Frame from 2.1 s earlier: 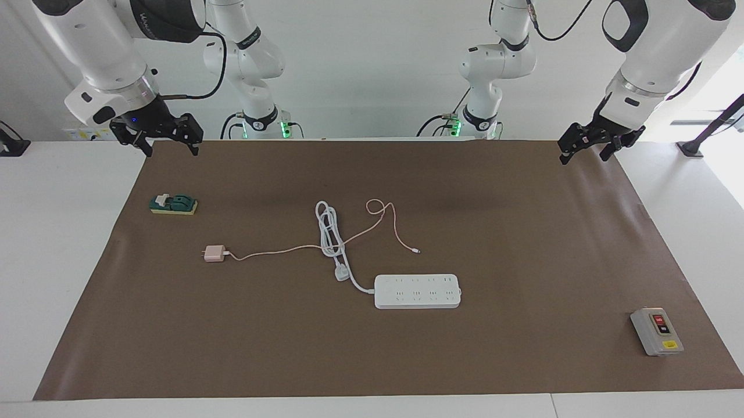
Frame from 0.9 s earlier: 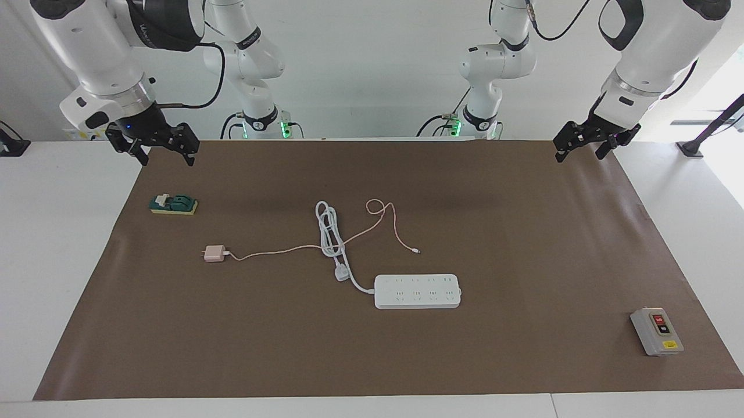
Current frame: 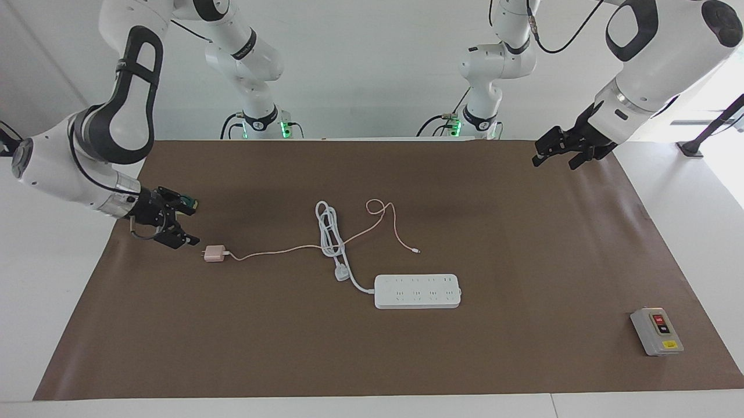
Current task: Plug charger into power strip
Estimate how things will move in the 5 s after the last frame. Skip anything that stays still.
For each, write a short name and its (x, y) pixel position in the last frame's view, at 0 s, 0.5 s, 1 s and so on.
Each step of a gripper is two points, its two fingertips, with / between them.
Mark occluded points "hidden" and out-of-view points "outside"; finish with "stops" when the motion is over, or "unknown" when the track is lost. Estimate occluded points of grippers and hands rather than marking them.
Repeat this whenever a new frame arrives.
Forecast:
pink charger with cable: (215, 253) (215, 253) (215, 253) (215, 253) (215, 253) (215, 250) (218, 247) (262, 233) (307, 226) (356, 228) (393, 234)
robot's left gripper: (539, 162)/(573, 164) (506, 170)/(534, 179) (483, 199)/(499, 210) (460, 210)/(462, 229) (441, 224)/(439, 242) (427, 226)/(423, 244) (420, 231)/(416, 246) (419, 231)/(414, 247) (423, 232)/(419, 247) stops
robot's right gripper: (193, 215)/(197, 242) (204, 236)/(201, 265) (213, 237)/(211, 265) (214, 237)/(212, 264) (214, 240)/(212, 264) (216, 246)/(214, 259) (220, 243)/(220, 256) (256, 228)/(258, 243) (314, 222)/(316, 238) (357, 223)/(360, 239) (388, 229)/(392, 245)

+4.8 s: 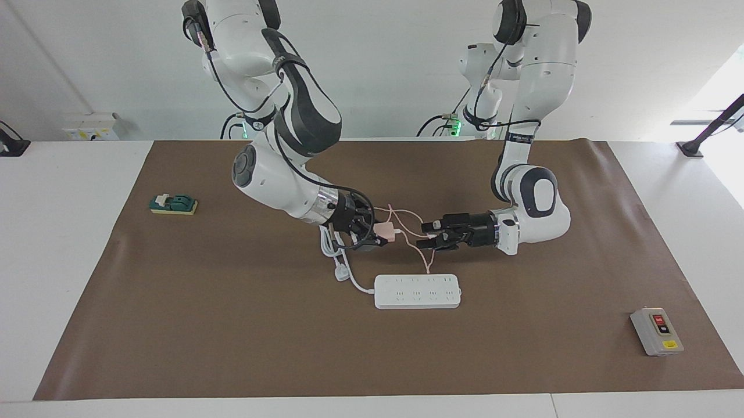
pink charger with cable: (385, 231) (400, 236) (405, 236) (406, 236) (406, 236) (406, 236) (415, 239) (433, 244) (486, 226) (536, 202) (560, 182)
robot's left gripper: (426, 229)/(420, 245) (424, 229)/(419, 244) (420, 229)/(415, 244) (413, 225)/(409, 244) (411, 226)/(407, 247) (411, 234)/(407, 254) (406, 240)/(404, 248) (426, 243)/(425, 251) (481, 229)/(484, 236) (531, 206)/(537, 209) (564, 178)/(574, 179)
robot's right gripper: (378, 226)/(382, 242) (393, 233)/(397, 250) (399, 230)/(403, 247) (399, 232)/(404, 248) (399, 232)/(403, 248) (399, 232)/(403, 248) (399, 234)/(403, 250) (391, 233)/(394, 262) (361, 239)/(359, 275) (319, 229)/(319, 265) (261, 218)/(272, 246)

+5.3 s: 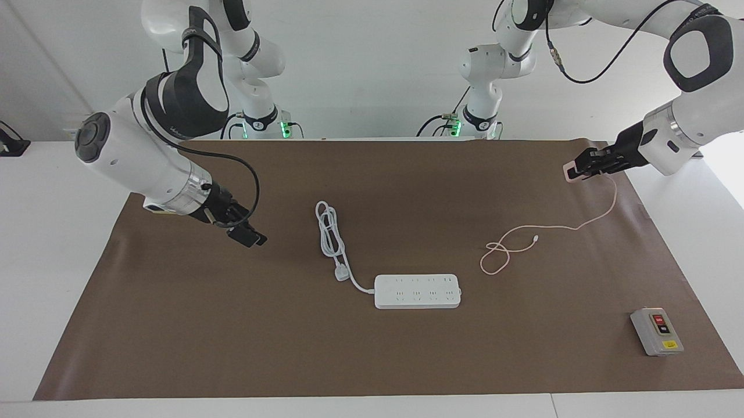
pink charger with cable: (573, 171) (585, 166) (595, 161) (575, 174) (539, 205) (498, 251) (468, 264) (449, 267) stops
robot's left gripper: (577, 174)/(587, 174) (587, 169)/(598, 169) (595, 164)/(606, 163) (591, 169)/(600, 163) (532, 222)/(536, 212) (499, 263)/(500, 252) (477, 271)/(477, 260) (456, 273)/(456, 263) (461, 279)/(460, 269) stops
robot's right gripper: (236, 214)/(257, 236) (190, 210)/(226, 216) (161, 182)/(204, 179) (158, 161)/(201, 157) (156, 165)/(199, 162) (158, 161)/(200, 157) (158, 154)/(201, 151) stops

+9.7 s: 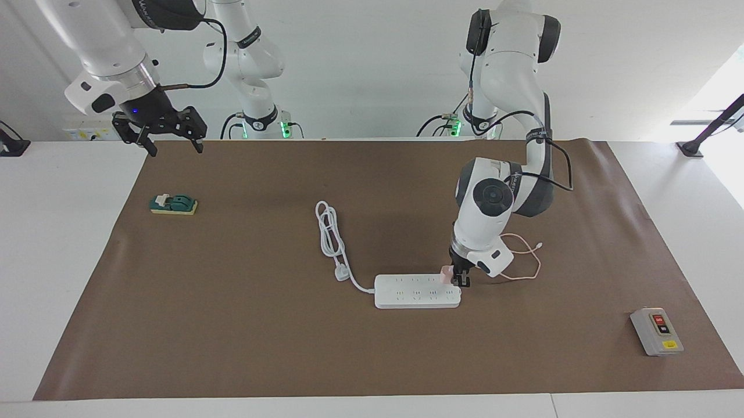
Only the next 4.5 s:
robot's left gripper: (459, 281)/(458, 265) (516, 276)/(510, 242) (566, 234)/(577, 205) (578, 213)/(602, 193) (571, 208)/(604, 196) (586, 182)/(620, 172) (577, 164)/(612, 155) (561, 159)/(597, 154) stops

